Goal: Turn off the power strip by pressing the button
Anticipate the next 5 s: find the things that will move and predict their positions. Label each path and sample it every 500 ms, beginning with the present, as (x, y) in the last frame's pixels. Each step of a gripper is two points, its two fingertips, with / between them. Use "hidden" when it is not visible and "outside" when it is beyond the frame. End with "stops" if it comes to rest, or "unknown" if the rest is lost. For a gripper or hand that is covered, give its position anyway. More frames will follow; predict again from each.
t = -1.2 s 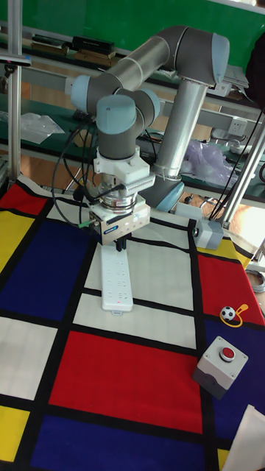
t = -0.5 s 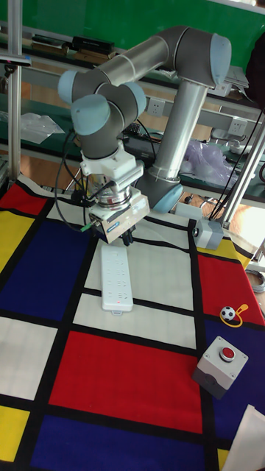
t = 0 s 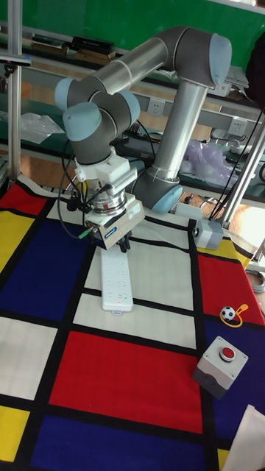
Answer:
robot gripper: (125, 252)/(129, 249) (119, 250)/(123, 247) (114, 248)/(116, 245) (109, 248)/(111, 244) (104, 248)/(107, 244) (100, 248)/(102, 244) (104, 250)/(106, 246) (111, 252)/(113, 248) (115, 253)/(116, 249) stops

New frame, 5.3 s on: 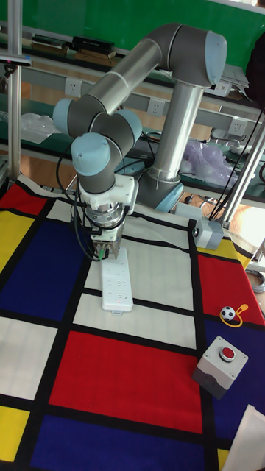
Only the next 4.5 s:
robot gripper: (113, 254)/(114, 250) (113, 255)/(114, 250) (113, 255)/(114, 251) (113, 256)/(114, 252) (114, 255)/(114, 251) (114, 254)/(115, 250) (114, 253)/(115, 249) (111, 260)/(114, 257) (108, 269)/(112, 268) (106, 275)/(111, 274)

